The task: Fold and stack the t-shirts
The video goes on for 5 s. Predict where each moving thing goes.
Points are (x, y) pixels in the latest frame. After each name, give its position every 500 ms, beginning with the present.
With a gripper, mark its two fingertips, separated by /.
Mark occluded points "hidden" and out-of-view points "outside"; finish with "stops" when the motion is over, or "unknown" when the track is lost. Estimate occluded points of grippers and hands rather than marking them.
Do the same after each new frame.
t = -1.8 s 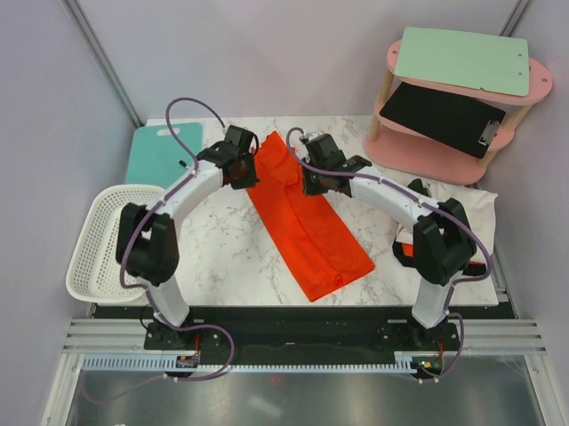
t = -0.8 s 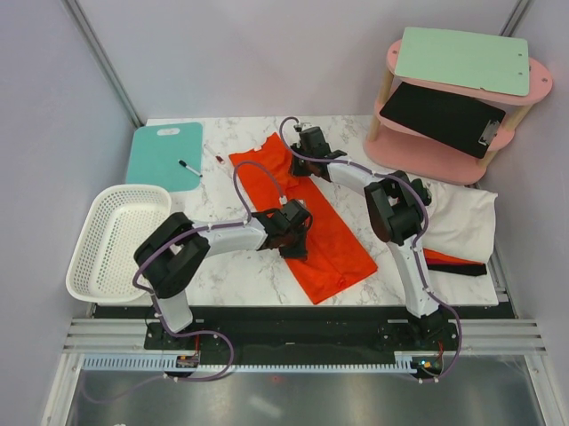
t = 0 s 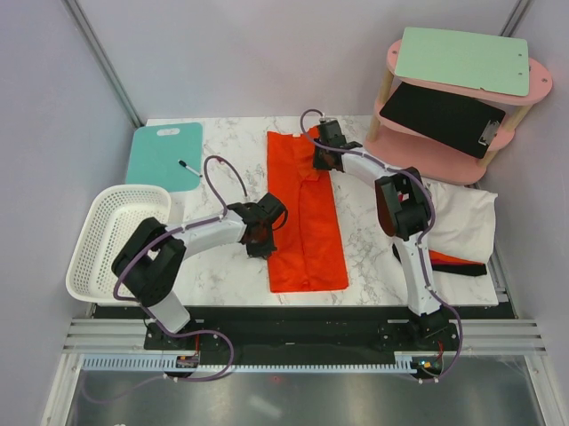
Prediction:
orange t-shirt: (305, 213) (305, 211) (305, 211) (305, 211) (305, 212) (305, 211) (304, 199) (303, 185) (302, 181) stops
robot's left gripper: (267, 257)/(267, 257) (251, 244)/(276, 242) (244, 271)/(271, 267) (256, 278)/(280, 274) (272, 282)/(286, 280) (278, 284)/(278, 284) (287, 254)/(287, 254) (276, 215)/(276, 215) (277, 199)/(277, 199) (252, 201)/(278, 195) (249, 227)/(273, 220)
robot's right gripper: (316, 166)/(316, 166) (323, 166)/(323, 166) (334, 217)/(354, 218) (336, 269)/(356, 274) (337, 278)/(351, 283) (343, 279)/(343, 279) (340, 246)/(340, 246) (332, 199)/(332, 199) (326, 186)/(326, 186) (326, 172)/(350, 177) (331, 209)/(354, 216)

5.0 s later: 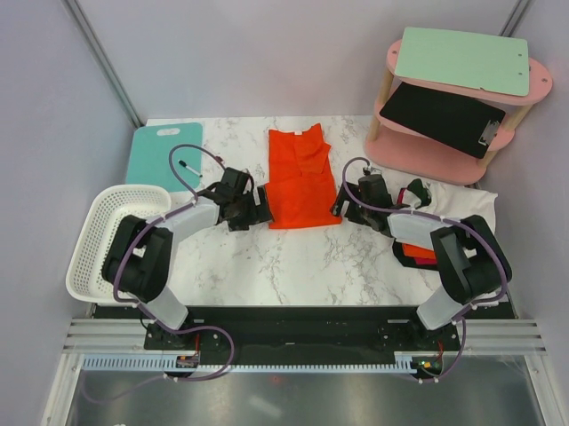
orange t-shirt: (302, 179) (302, 182) (301, 196) (304, 198) (304, 186) (304, 177) stops
robot's left gripper: (249, 227)/(273, 220) (270, 225)/(275, 224) (270, 235)/(270, 235) (270, 241)/(270, 241) (280, 175)/(280, 175) (279, 158)/(279, 158) (259, 166)/(279, 155) (278, 201)/(302, 196) (292, 213)/(316, 212) (288, 222)/(312, 221) (289, 223)/(312, 222)
robot's right gripper: (331, 210)/(354, 216) (328, 215)/(338, 219) (331, 237)/(331, 237) (336, 236)/(336, 236) (332, 185)/(332, 185) (333, 159)/(333, 159) (328, 149)/(352, 156) (351, 170)/(379, 175) (367, 190)/(396, 188) (387, 223)/(408, 212) (412, 225)/(419, 220)

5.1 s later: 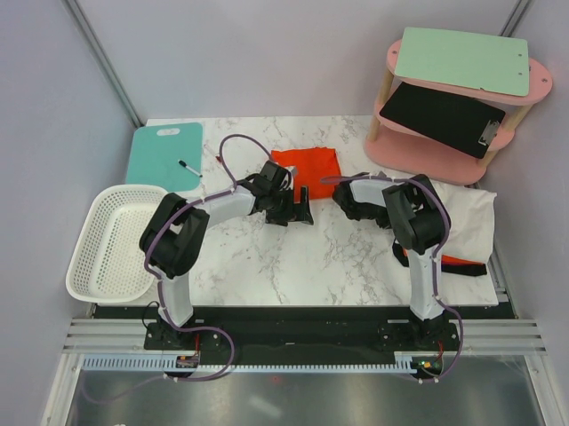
stack of folded t-shirts (white, orange, black): (444, 228) (425, 224) (387, 220) (381, 219) stops
robot's left gripper: (288, 224)/(312, 222) (285, 224)/(309, 222) (276, 222)/(300, 220) (273, 214)/(298, 213) (309, 188)/(331, 190) (348, 196)/(367, 200) (359, 198)/(369, 201) (354, 199)/(354, 199) (340, 198)/(340, 198) (307, 196)/(331, 199) (252, 193)/(274, 187)
robot's right gripper: (414, 223)/(415, 222) (396, 222)/(396, 222) (357, 219)/(358, 219) (326, 183)/(358, 177) (365, 182)/(395, 184) (384, 169)/(413, 177) (385, 179)/(413, 187) (385, 188)/(412, 196) (384, 191)/(411, 199) (373, 175)/(402, 181) (347, 172)/(374, 176)

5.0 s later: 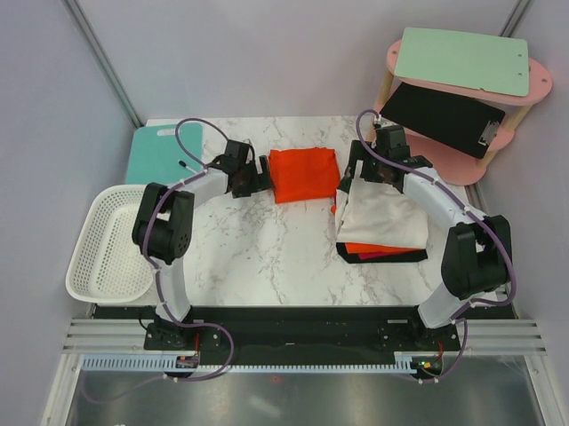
orange t-shirt: (306, 175) (306, 175) (287, 190) (279, 198) (277, 201) (276, 205) (306, 188) (356, 199) (382, 213) stops
robot's left gripper: (252, 193)/(275, 187) (279, 189)/(279, 189) (258, 206)/(258, 206) (250, 213)/(250, 213) (249, 218)/(249, 218) (228, 232)/(253, 224) (222, 237)/(247, 229) (222, 237)/(247, 229) (222, 237)/(247, 229) (247, 238)/(273, 236) (329, 200)/(329, 200)
robot's right gripper: (347, 172)/(374, 176) (337, 166)/(363, 168) (318, 164)/(341, 166) (302, 189)/(324, 192) (283, 205)/(306, 205) (297, 210)/(297, 210) (312, 180)/(312, 180) (375, 193)/(375, 193) (414, 221)/(414, 221) (408, 211)/(441, 220) (386, 194)/(416, 203)

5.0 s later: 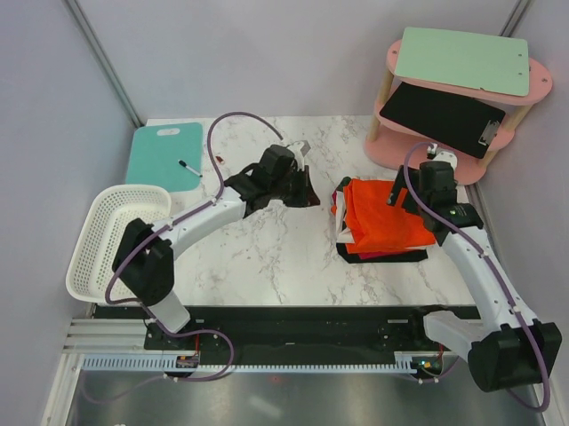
orange t-shirt: (386, 215) (386, 215) (385, 215) (385, 215) (384, 215) (385, 217) (386, 218) (387, 218) (388, 219) (410, 223) (459, 229)
stack of folded t-shirts (white, orange, black): (381, 219) (381, 219) (381, 219) (381, 219) (381, 219) (381, 219) (381, 219) (381, 219) (383, 220) (404, 225) (447, 233)
robot's left gripper: (319, 203)/(319, 203) (371, 218)/(371, 218) (374, 234)/(374, 234) (358, 242)/(358, 242) (330, 216)/(330, 216) (312, 221)/(312, 221) (296, 216)/(296, 216) (252, 216)/(255, 215) (232, 228)/(254, 219) (228, 229)/(252, 221) (228, 229)/(252, 220)
robot's right gripper: (392, 194)/(423, 203) (364, 189)/(390, 196) (360, 188)/(386, 195) (359, 188)/(384, 195) (375, 179)/(402, 186) (378, 209)/(403, 221) (366, 185)/(392, 192) (321, 198)/(321, 198) (333, 218)/(333, 218) (354, 222)/(354, 222) (404, 231)/(404, 231)

